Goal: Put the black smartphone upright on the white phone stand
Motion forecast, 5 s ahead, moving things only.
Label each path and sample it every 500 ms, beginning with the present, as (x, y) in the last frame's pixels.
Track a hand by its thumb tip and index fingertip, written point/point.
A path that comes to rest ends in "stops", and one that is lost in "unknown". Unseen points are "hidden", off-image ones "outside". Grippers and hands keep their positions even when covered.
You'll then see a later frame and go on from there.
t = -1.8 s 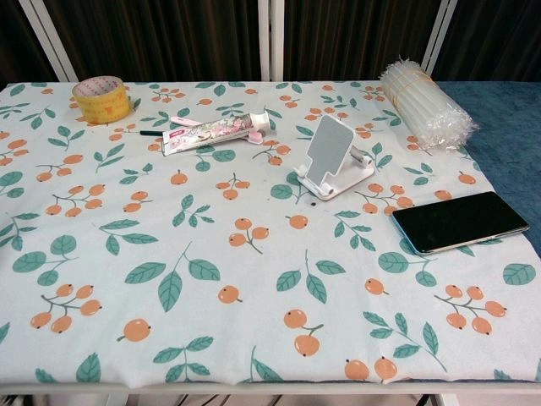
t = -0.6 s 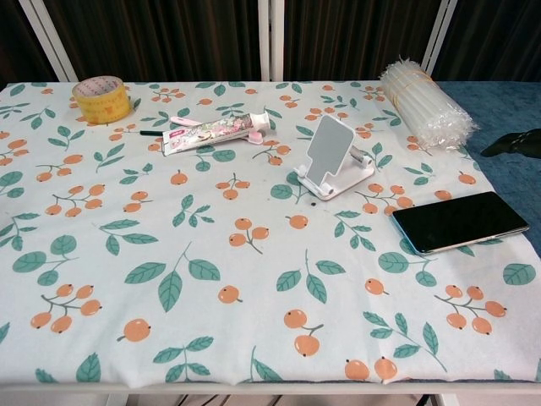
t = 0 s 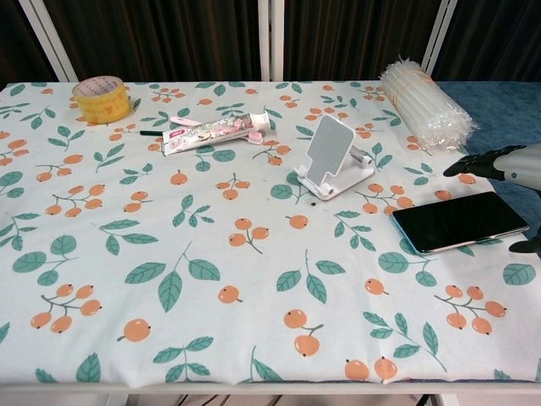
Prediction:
black smartphone: (459, 222) (459, 222) (459, 222) (458, 222) (457, 217) (459, 205) (470, 141) (456, 46) (389, 18) (348, 48) (341, 74)
five-fingered robot hand: (509, 249)/(443, 174) (498, 247)/(441, 186) (489, 245)/(438, 195) (481, 243)/(437, 199) (478, 238)/(438, 198) (483, 228)/(441, 185) (500, 165)/(454, 118) (499, 59)/(445, 24) (439, 5)/(383, 0) (391, 30)/(330, 8) (378, 61)/(316, 46)

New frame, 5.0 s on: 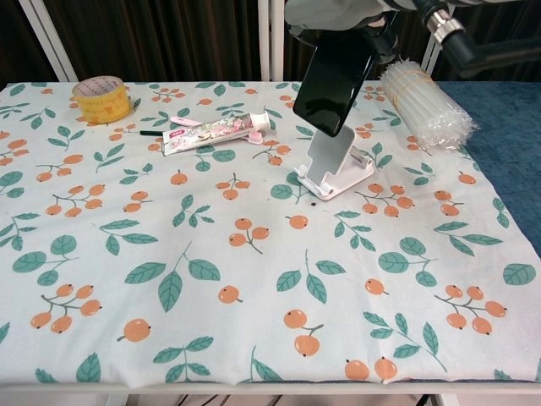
black smartphone: (341, 74) (353, 90) (357, 99) (353, 102) (346, 105) (347, 111) (345, 115) (342, 117) stops
five-fingered robot hand: (378, 61)/(316, 46) (385, 78)/(328, 64) (387, 88)/(333, 73) (383, 92)/(330, 77) (376, 94)/(322, 81) (377, 100)/(323, 87) (375, 103)/(321, 90) (372, 105)/(318, 94) (371, 107)/(317, 96) stops

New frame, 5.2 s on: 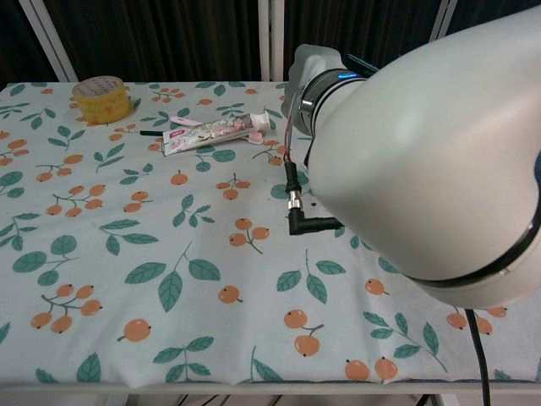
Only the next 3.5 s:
black smartphone: (342, 121) (343, 119) (343, 120) (346, 121) (350, 123) stops
five-fingered robot hand: (373, 110)/(320, 99) (373, 107)/(319, 95) (375, 108)/(320, 97) (378, 109)/(319, 98) (385, 110)/(318, 101) (389, 85)/(303, 74) (433, 10)/(363, 0) outside

